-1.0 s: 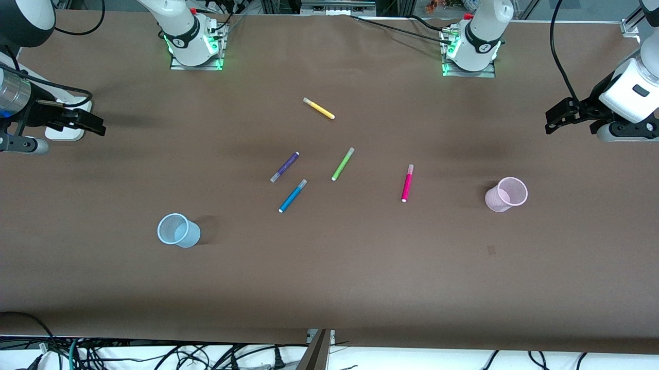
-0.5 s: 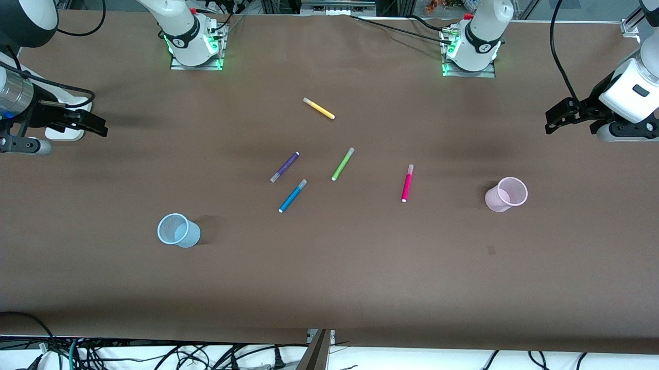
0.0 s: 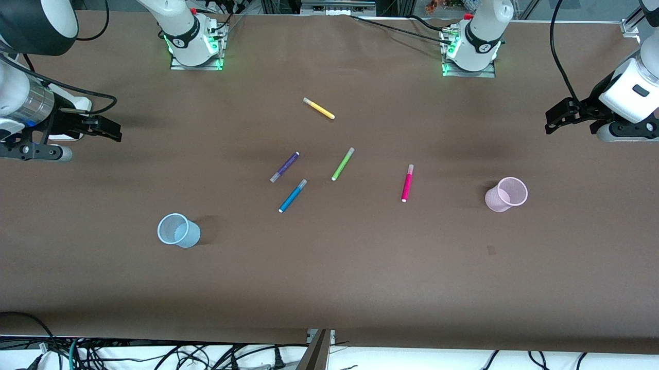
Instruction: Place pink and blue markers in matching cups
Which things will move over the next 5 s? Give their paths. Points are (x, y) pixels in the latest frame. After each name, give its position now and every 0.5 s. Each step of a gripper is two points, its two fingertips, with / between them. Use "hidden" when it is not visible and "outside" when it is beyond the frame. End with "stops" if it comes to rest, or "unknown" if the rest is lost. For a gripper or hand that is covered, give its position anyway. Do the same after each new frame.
blue marker: (292, 195) (292, 195) (292, 195) (292, 195) (292, 195) (292, 195) (292, 195) (293, 199) (269, 203) (233, 203) (208, 205)
robot's left gripper: (548, 130)/(589, 129) (545, 130)/(586, 129) (531, 130)/(572, 130) (482, 151)/(518, 156) (435, 169)/(464, 178) (408, 169)/(435, 178) (396, 165)/(421, 173) (397, 166)/(421, 174) (402, 168)/(413, 172) (421, 162)/(426, 163) (455, 145)/(460, 147)
robot's right gripper: (79, 135)/(118, 138) (106, 141)/(142, 146) (172, 163)/(205, 171) (223, 182)/(251, 193) (256, 188)/(281, 200) (274, 193)/(296, 205) (284, 194)/(301, 203) (290, 202)/(294, 205) (272, 205)/(277, 208) (222, 206)/(227, 208) (198, 211)/(202, 214)

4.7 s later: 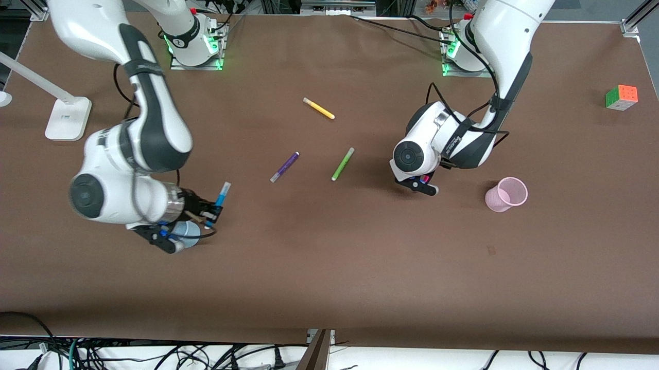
blue marker: (218, 202) (202, 206) (186, 209) (185, 210) (178, 210) (170, 215) (174, 226) stops
pink marker: (421, 173) hidden hidden hidden hidden hidden (511, 193) stops
robot's left gripper: (435, 157)/(440, 158) (471, 143)/(476, 146) (536, 151)/(541, 155) (548, 160)/(552, 164) (542, 161)/(551, 169) (533, 158)/(558, 180) (529, 153)/(564, 170) (528, 136)/(571, 143) (575, 144)/(622, 145) (567, 127)/(610, 127) (564, 126)/(606, 126)
robot's right gripper: (213, 207)/(218, 210) (189, 213)/(193, 217) (181, 211)/(184, 215) (185, 210)/(188, 214) (179, 210)/(181, 214) (170, 212)/(172, 216) (166, 209)/(173, 220) (111, 195)/(129, 204) (44, 140)/(81, 149) (56, 130)/(91, 139) (65, 121)/(100, 126)

